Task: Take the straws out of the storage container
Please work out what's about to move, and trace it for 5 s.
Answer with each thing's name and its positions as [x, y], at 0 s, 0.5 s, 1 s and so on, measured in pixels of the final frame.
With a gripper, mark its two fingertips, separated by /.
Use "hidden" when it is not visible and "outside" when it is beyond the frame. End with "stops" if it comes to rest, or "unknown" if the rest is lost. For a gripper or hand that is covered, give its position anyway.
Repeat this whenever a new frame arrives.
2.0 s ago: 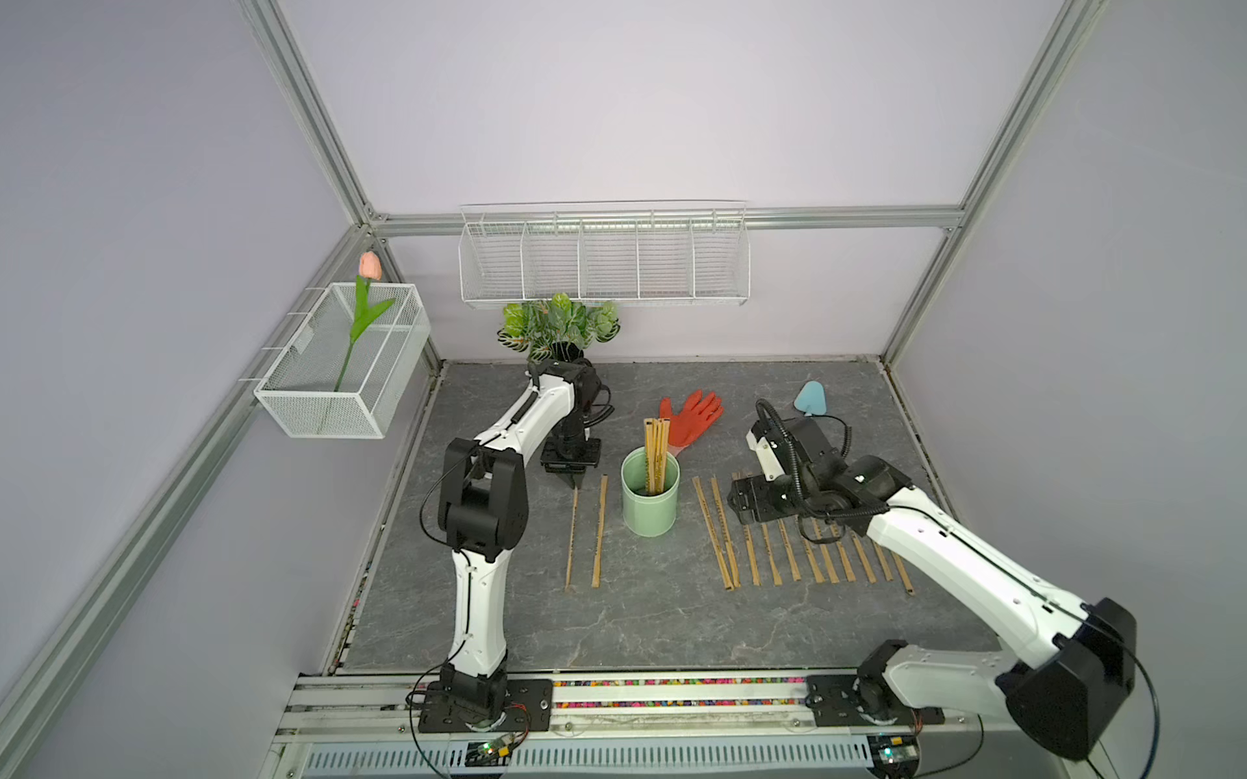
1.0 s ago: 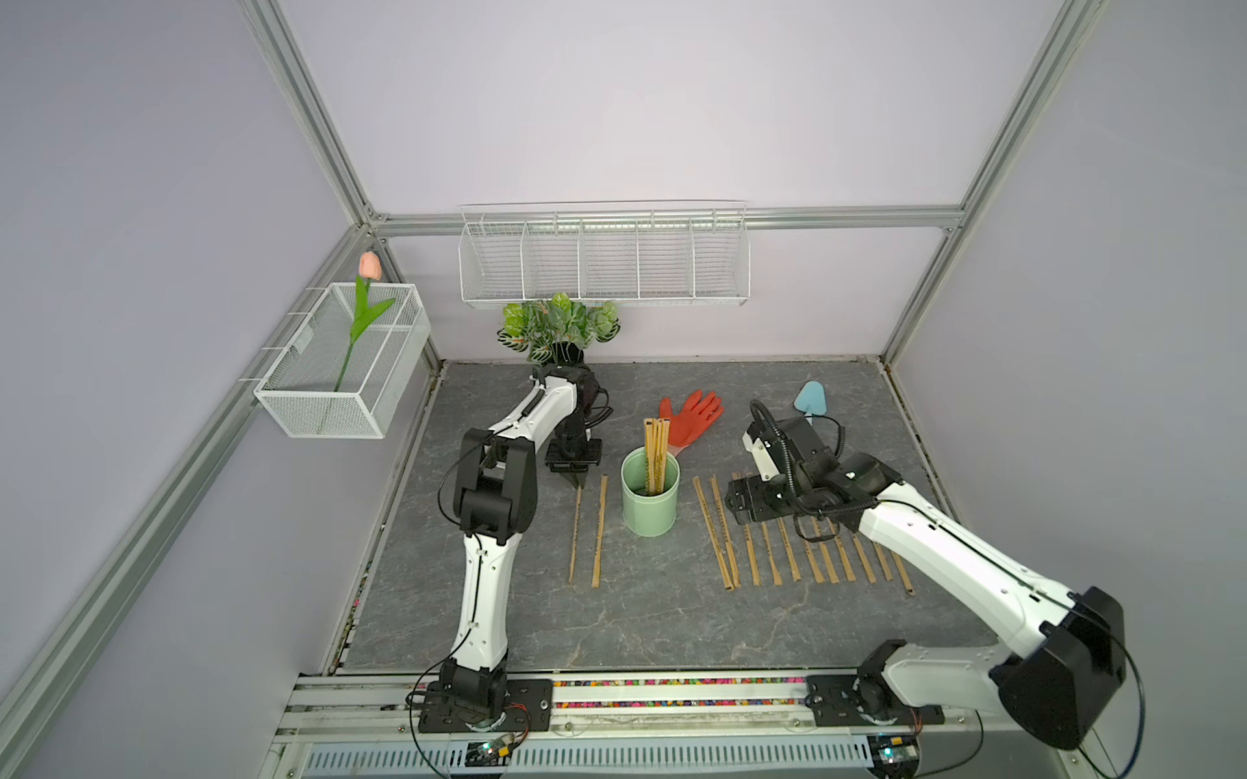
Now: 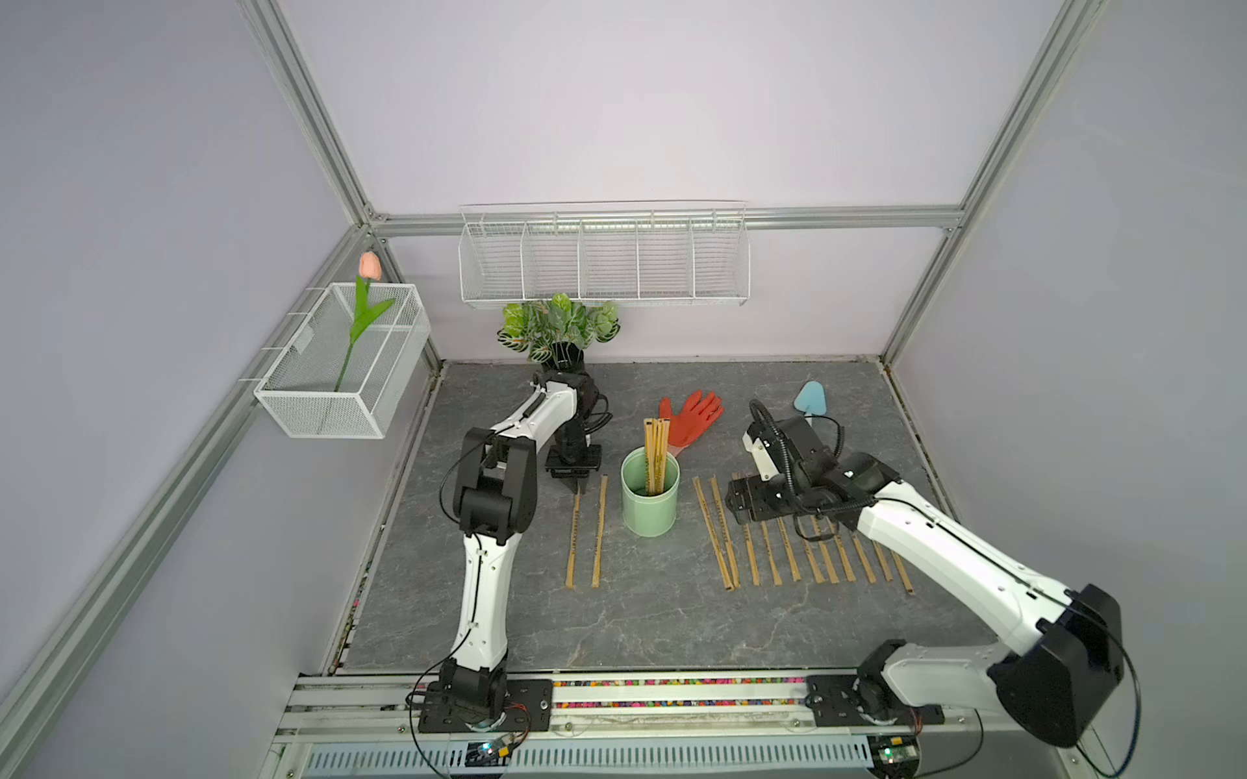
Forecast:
brown paper-wrapped straw: [651, 467] [651, 467] [651, 467] [651, 467] [651, 467] [651, 467] [651, 467] [651, 467] [650, 464] [640, 459] [606, 455]
robot's left gripper: [579, 493]/[586, 492] [581, 428]/[590, 427] [620, 439]/[630, 439] [639, 447]/[651, 447] [642, 445]/[654, 445] [645, 448]/[656, 447] [645, 447]/[655, 447] [646, 450]/[652, 450] [642, 449]/[648, 449] [639, 426]/[643, 426] [622, 402]/[625, 402]

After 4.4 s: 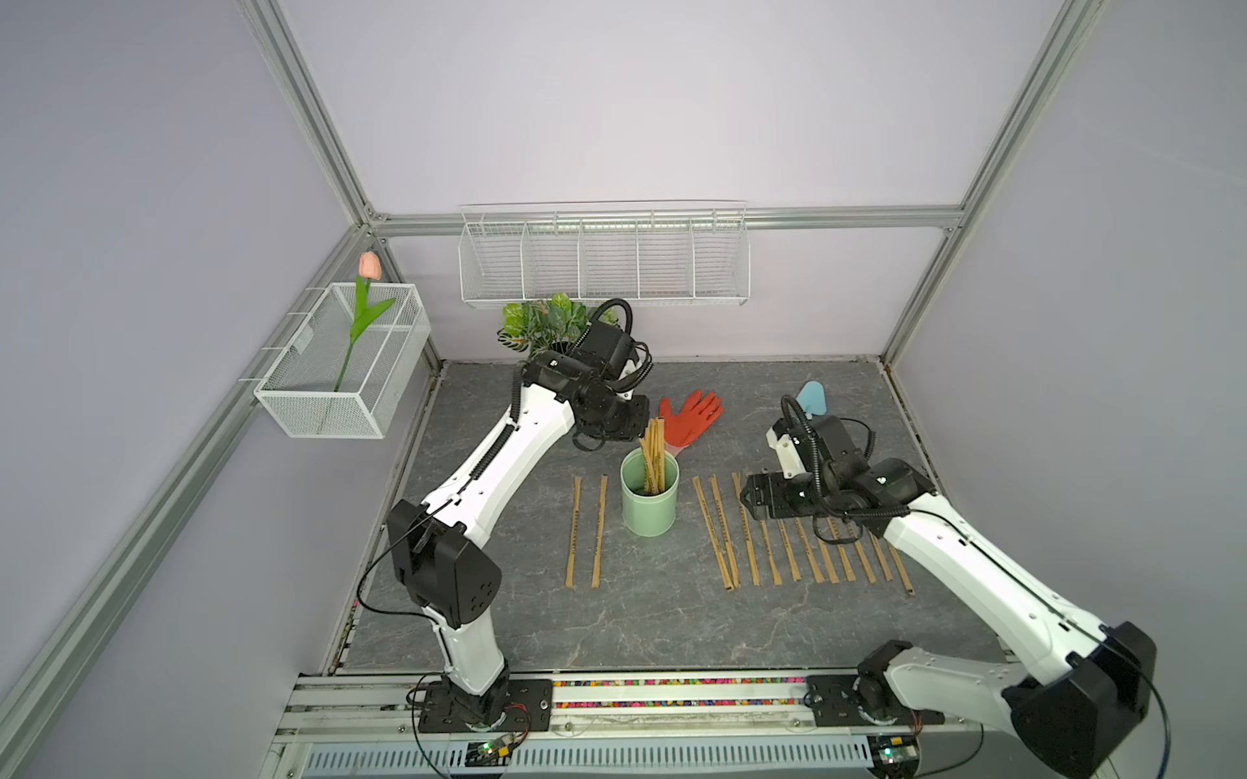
brown paper-wrapped straw: [647, 460] [612, 456] [578, 452] [544, 448] [541, 489] [543, 517] [548, 524] [548, 529] stops
robot's left gripper: [640, 433]/[644, 433] [628, 406]/[631, 407] [585, 378]/[586, 378] [535, 410]/[537, 410] [539, 458]/[541, 458] [550, 478]/[552, 478] [554, 480]/[555, 480] [556, 489]/[558, 489] stops

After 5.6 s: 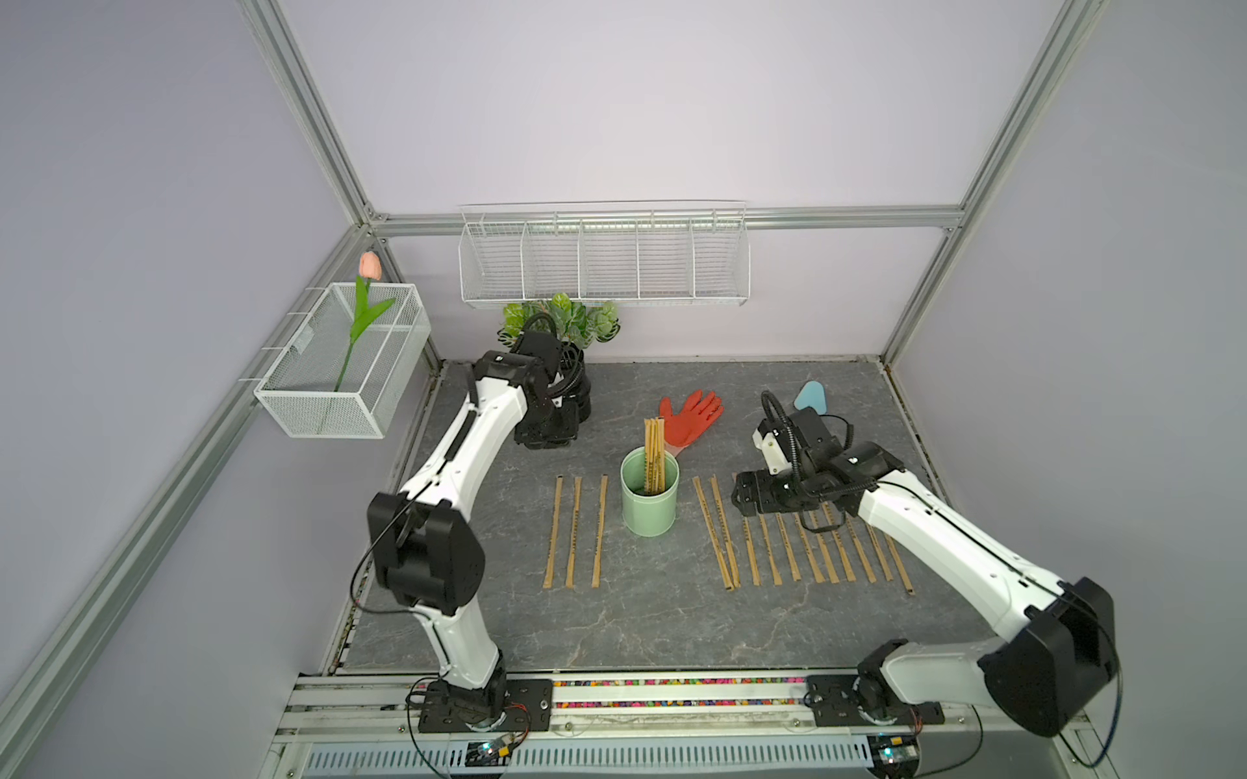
brown paper-wrapped straw: [653, 467] [653, 467] [653, 467] [653, 467] [653, 467] [653, 467] [653, 467] [649, 467] [647, 464] [643, 458] [629, 434]
robot's left gripper: [560, 446]/[571, 445] [618, 434]/[630, 434] [634, 443]/[645, 443] [639, 443]/[650, 443] [641, 441]/[652, 441] [644, 443]/[652, 443] [646, 443]/[650, 443] [643, 444]/[648, 444] [639, 442]/[644, 442] [639, 420]/[644, 421] [617, 389]/[621, 390]

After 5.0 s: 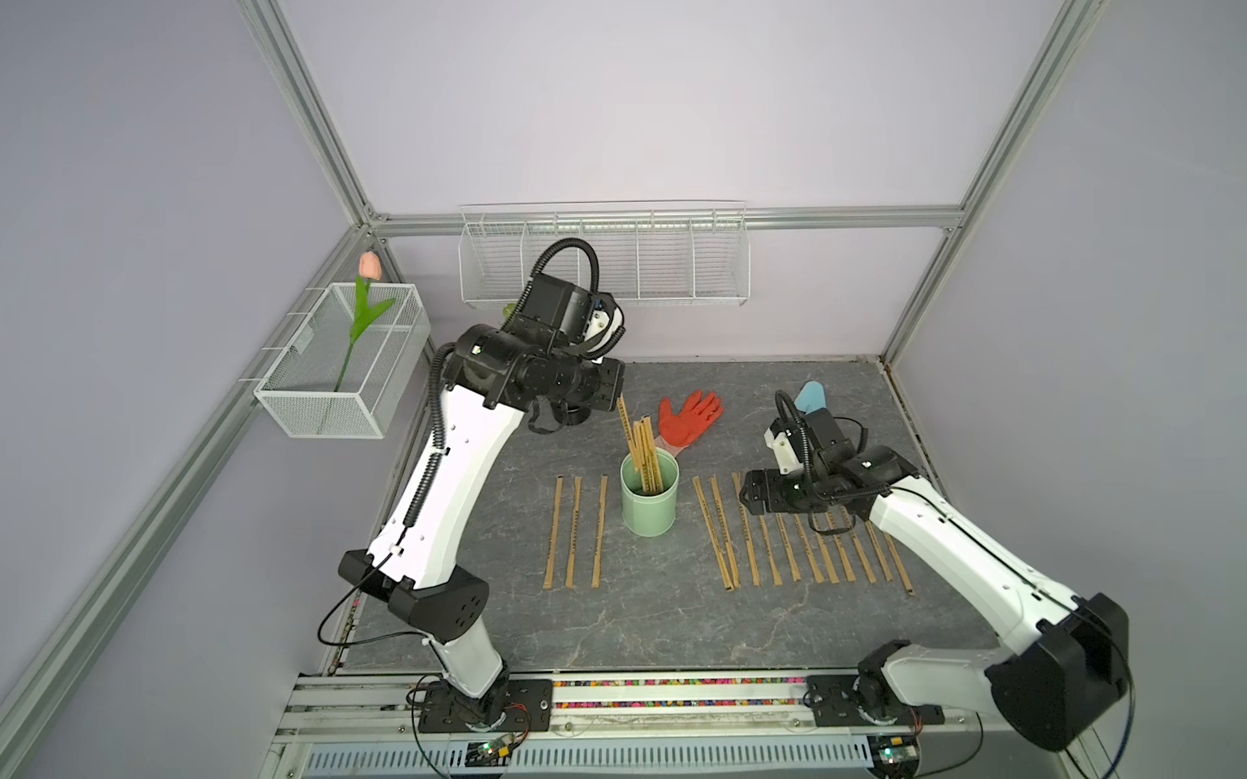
brown paper-wrapped straw: [629, 434] [585, 423] [553, 456] [535, 484] [528, 506] [526, 522] [528, 524] [530, 529] stops
robot's left gripper: [617, 389]/[621, 390] [571, 381]/[576, 382] [548, 411]/[553, 412] [532, 438]/[537, 439] [531, 460]/[535, 461] [530, 478]/[534, 478] [533, 479]/[537, 479] [533, 486]/[539, 486] [534, 490]/[541, 490] [537, 479]/[544, 479] [595, 432]/[606, 430]

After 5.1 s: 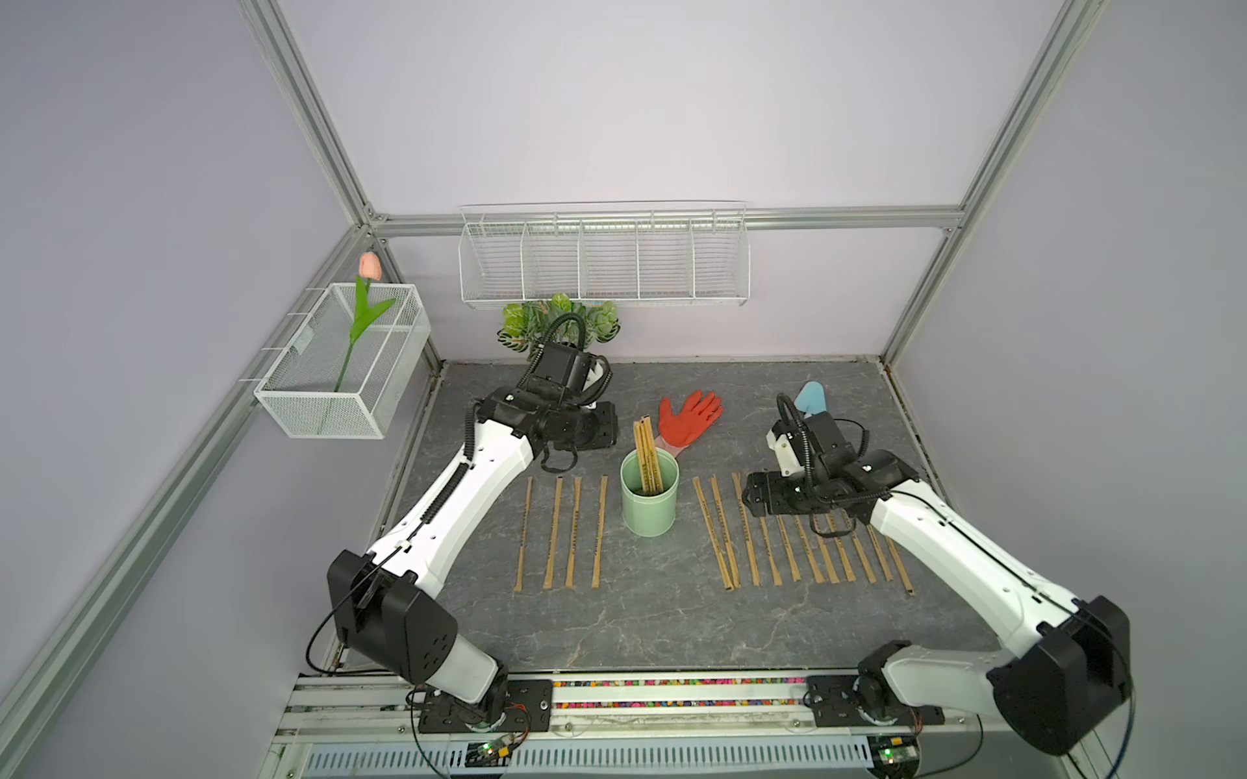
brown paper-wrapped straw: [645, 467] [645, 467] [645, 467] [645, 467] [645, 467] [645, 467] [644, 466] [640, 462] [636, 455] [625, 440] [580, 429]
robot's left gripper: [607, 433]/[618, 432] [621, 440]/[636, 438] [628, 446]/[642, 444] [633, 444]/[646, 443] [635, 442]/[644, 441] [638, 442]/[643, 441] [639, 441]/[641, 441] [636, 432]/[638, 432] [632, 421]/[634, 421] [619, 389]/[622, 389] [564, 376]/[567, 376]

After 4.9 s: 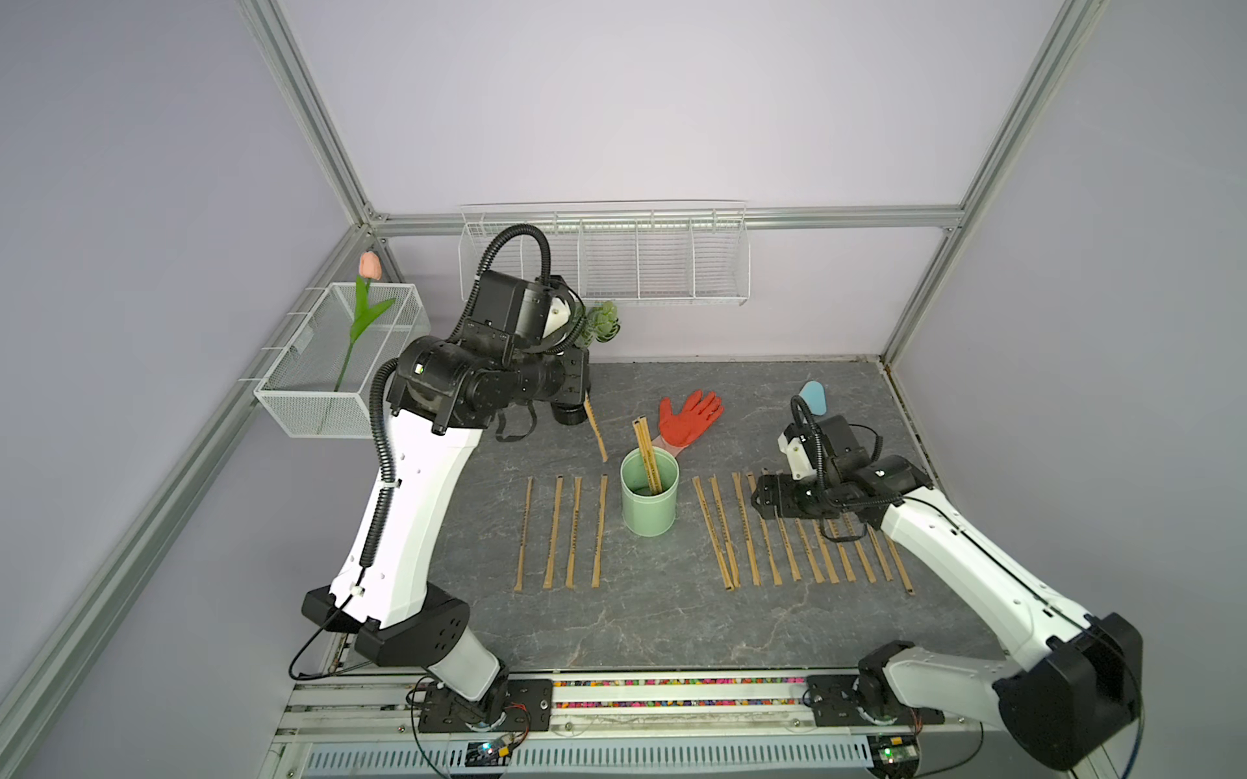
brown paper-wrapped straw: [592, 423] [530, 455] [501, 487] [495, 512] [497, 523] [501, 528] [505, 532] stops
robot's left gripper: [580, 372]/[583, 372] [527, 408]/[530, 409] [501, 445]/[504, 445] [500, 469]/[502, 469] [503, 480]/[506, 480] [506, 485]/[509, 485] [507, 488]/[512, 488] [505, 486]/[512, 486] [519, 448]/[528, 448] [604, 433]/[614, 431] [626, 438]/[636, 437]

